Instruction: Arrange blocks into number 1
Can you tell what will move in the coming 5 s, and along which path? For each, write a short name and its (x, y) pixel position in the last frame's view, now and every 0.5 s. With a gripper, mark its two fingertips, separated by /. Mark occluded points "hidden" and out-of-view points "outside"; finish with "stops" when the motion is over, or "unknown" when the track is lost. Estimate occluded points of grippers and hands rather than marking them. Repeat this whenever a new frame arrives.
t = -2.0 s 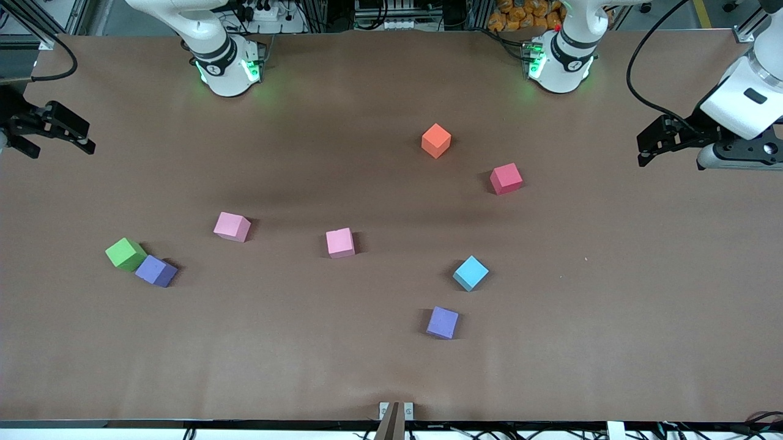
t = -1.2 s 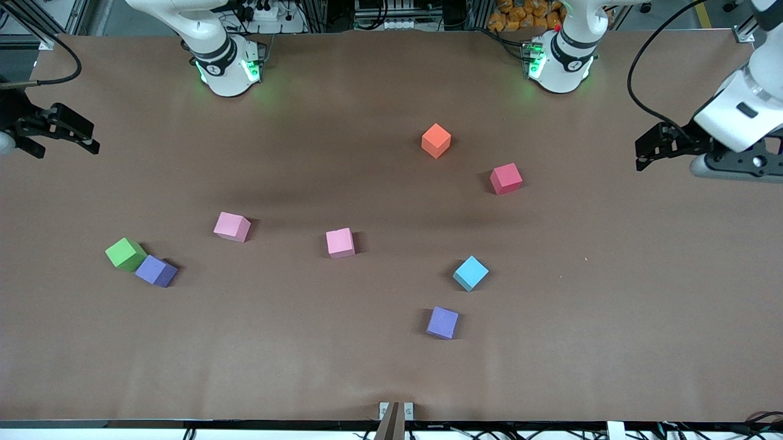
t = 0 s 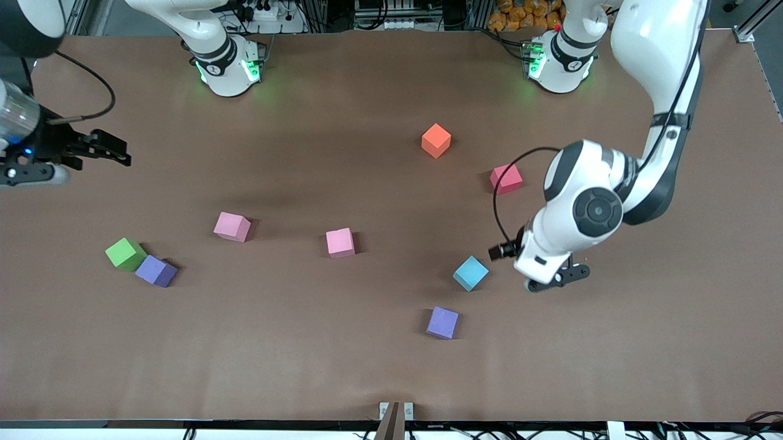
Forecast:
pink cube: (232, 226) (232, 226) (232, 226) (232, 226) (232, 226) (232, 226) (236, 226) (246, 225) (280, 207) (333, 169) (365, 142)
robot's left gripper: (498, 256)/(533, 245) (473, 283)/(500, 264) (461, 285)/(486, 264) (459, 283)/(483, 262) (458, 281)/(482, 260) (460, 278)/(476, 265) (462, 281)/(478, 268) (466, 289)/(484, 276) (461, 265)/(479, 252) (451, 241)/(469, 229) (446, 218)/(465, 208)
robot's right gripper: (84, 166)/(129, 162) (122, 178)/(161, 174) (164, 187)/(200, 186) (182, 202)/(215, 204) (197, 212)/(228, 215) (209, 219)/(239, 222) (213, 223)/(243, 227) (225, 225)/(246, 228) (262, 208)/(283, 211) (328, 163)/(348, 166) (358, 130)/(377, 130)

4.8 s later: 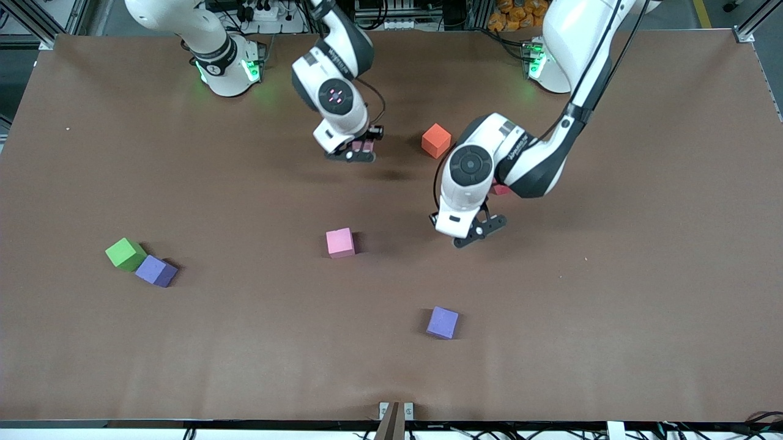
light blue cube: hidden hidden hidden hidden hidden (403, 191) (387, 183) (372, 175) (368, 168) (365, 162) (368, 156)
robot's left gripper: (445, 223)/(465, 212) (450, 218)/(469, 208) (450, 218)/(469, 208) (450, 220)/(469, 211) (423, 211)/(442, 203) (382, 178)/(402, 173) (373, 178)/(393, 175) (361, 173)/(381, 173) (358, 164)/(377, 165) (355, 158)/(375, 160) (359, 154)/(378, 156)
robot's right gripper: (352, 137)/(371, 138) (362, 129)/(381, 129) (362, 135)/(381, 136) (358, 138)/(387, 140) (327, 146)/(362, 148) (239, 198)/(276, 197) (132, 238)/(170, 227) (101, 274)/(134, 252) (128, 278)/(156, 256) (132, 283)/(159, 259) (144, 283)/(164, 264)

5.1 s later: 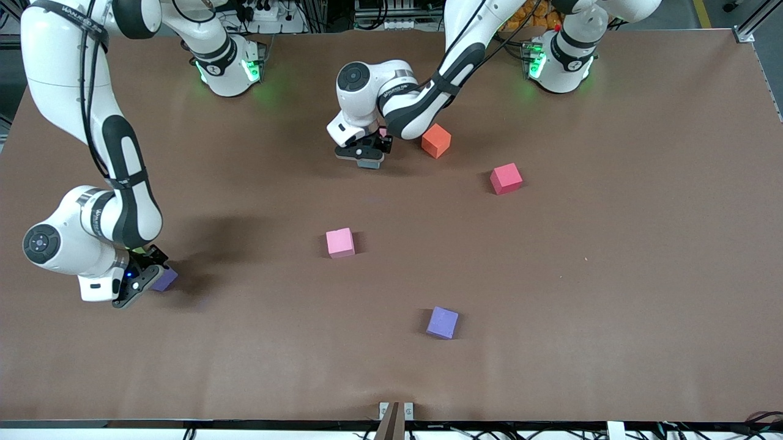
purple cube: (158, 276) (157, 279) (165, 271) (184, 260) (229, 245) (282, 227) (340, 203) (358, 194) (367, 184) (368, 178) (368, 173)
robot's left gripper: (360, 153)/(378, 155) (361, 148)/(381, 150) (357, 148)/(386, 150) (395, 195)/(429, 189) (473, 232)/(507, 221) (522, 211)/(556, 199) (521, 179)/(554, 165) (503, 178)/(533, 167) (496, 176)/(525, 166) stops
robot's right gripper: (148, 283)/(164, 267) (148, 287)/(164, 272) (155, 276)/(172, 263) (172, 265)/(191, 256) (216, 250)/(236, 246) (271, 228)/(292, 228) (327, 199)/(348, 202) (351, 188)/(370, 191) (357, 181)/(375, 182) (357, 178)/(375, 179) (360, 174)/(377, 175)

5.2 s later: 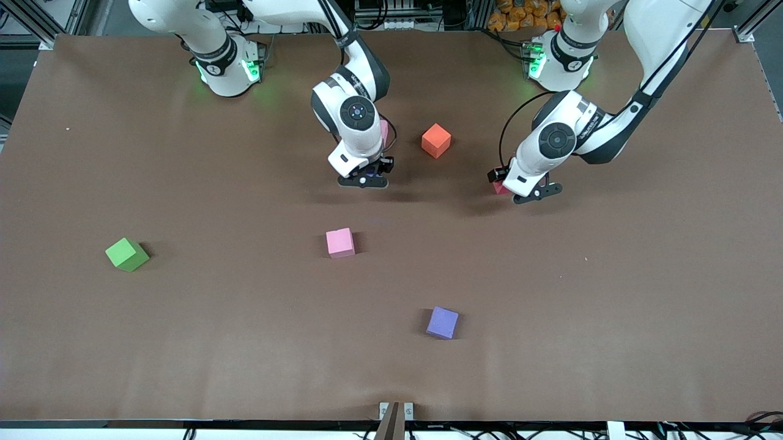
red cube: (505, 178) (507, 180) (500, 176) (466, 149) (413, 108) (385, 94) (382, 106) (380, 109) stops
robot's left gripper: (496, 179)/(525, 170) (498, 179)/(519, 173) (500, 180)/(519, 174) (456, 147)/(475, 142) (392, 85)/(412, 84) (375, 91)/(394, 90) (370, 93)/(389, 94) (371, 99)/(389, 99) (371, 104)/(389, 105) (370, 106)/(388, 107) (369, 113)/(387, 114)
robot's right gripper: (360, 173)/(378, 174) (355, 171)/(380, 172) (334, 180)/(366, 183) (289, 209)/(324, 212) (220, 236)/(256, 238) (175, 247)/(212, 246) (127, 253)/(166, 247) (86, 252)/(123, 239) (101, 256)/(131, 239) (109, 262)/(136, 244) (122, 266)/(139, 254)

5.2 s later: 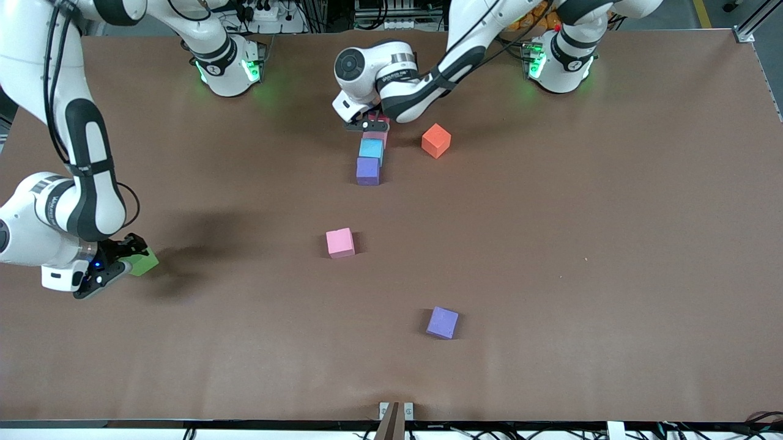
green cube: (138, 260) (167, 256) (196, 252) (227, 244) (268, 232) (311, 216) (352, 201) (366, 194) stops
robot's left gripper: (369, 113)/(386, 114) (364, 116)/(391, 115) (363, 111)/(392, 110) (360, 116)/(391, 111) (422, 197)/(455, 182) (551, 266)/(587, 251) (629, 257)/(670, 242) (653, 220)/(700, 208) (679, 151)/(731, 142) (681, 152)/(736, 151) (678, 156)/(733, 157)
robot's right gripper: (127, 264)/(144, 253) (169, 262)/(188, 254) (194, 254)/(213, 247) (215, 246)/(235, 240) (255, 233)/(276, 230) (312, 205)/(332, 207) (342, 193)/(362, 196) (354, 191)/(373, 192) stops

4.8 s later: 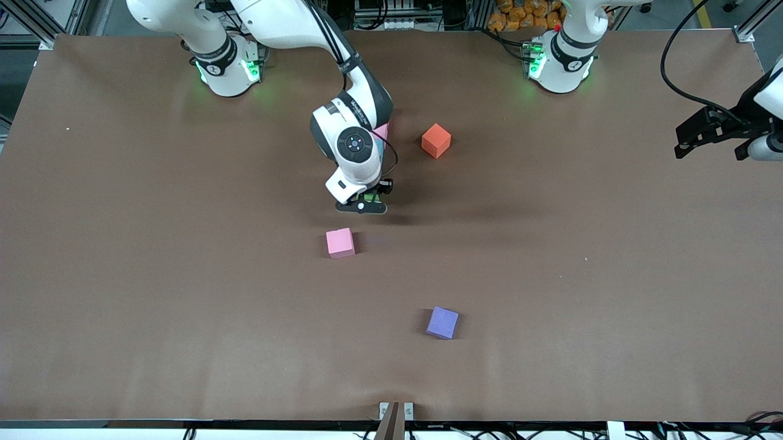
robot's left gripper: (678, 156)/(733, 156) (670, 159)/(725, 162) (660, 162)/(714, 165) stops
robot's right gripper: (359, 192)/(377, 193) (352, 192)/(383, 194) (327, 203)/(362, 206) (264, 207)/(305, 213) (173, 205)/(217, 214) (46, 185)/(96, 187) outside/(34, 154) (20, 148)/(72, 143) (37, 143)/(88, 138) stops

